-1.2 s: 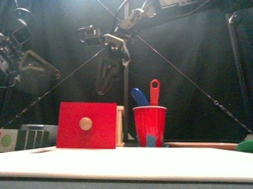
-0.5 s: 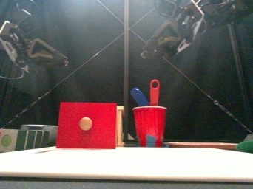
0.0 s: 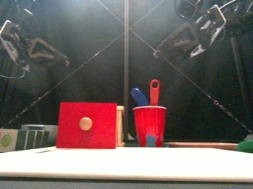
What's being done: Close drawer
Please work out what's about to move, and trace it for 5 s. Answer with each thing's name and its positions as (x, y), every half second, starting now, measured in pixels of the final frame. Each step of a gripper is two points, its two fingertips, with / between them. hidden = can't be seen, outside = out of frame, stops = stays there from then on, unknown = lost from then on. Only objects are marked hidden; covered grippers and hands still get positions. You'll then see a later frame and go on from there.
left gripper: (67, 65)/(68, 61) (76, 71)/(77, 68) (85, 77)/(86, 74) (93, 84)/(94, 82) (97, 96)/(99, 94) (102, 107)/(104, 106) (106, 117)/(108, 116) stops
right gripper: (154, 54)/(157, 57) (145, 64)/(148, 67) (136, 73)/(139, 76) (125, 83)/(128, 86) (106, 97)/(109, 100) (86, 111)/(89, 114) (72, 124)/(75, 126) (78, 129)/(81, 132) (80, 129)/(83, 131) (79, 127)/(82, 129) (79, 129)/(82, 132)

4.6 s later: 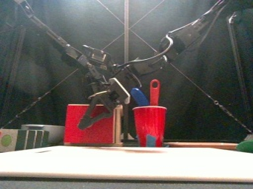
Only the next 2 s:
right gripper: (79, 127)/(81, 129) (79, 130)/(82, 132) (80, 132)/(83, 134) (85, 131)/(87, 133) (87, 131)/(90, 133)

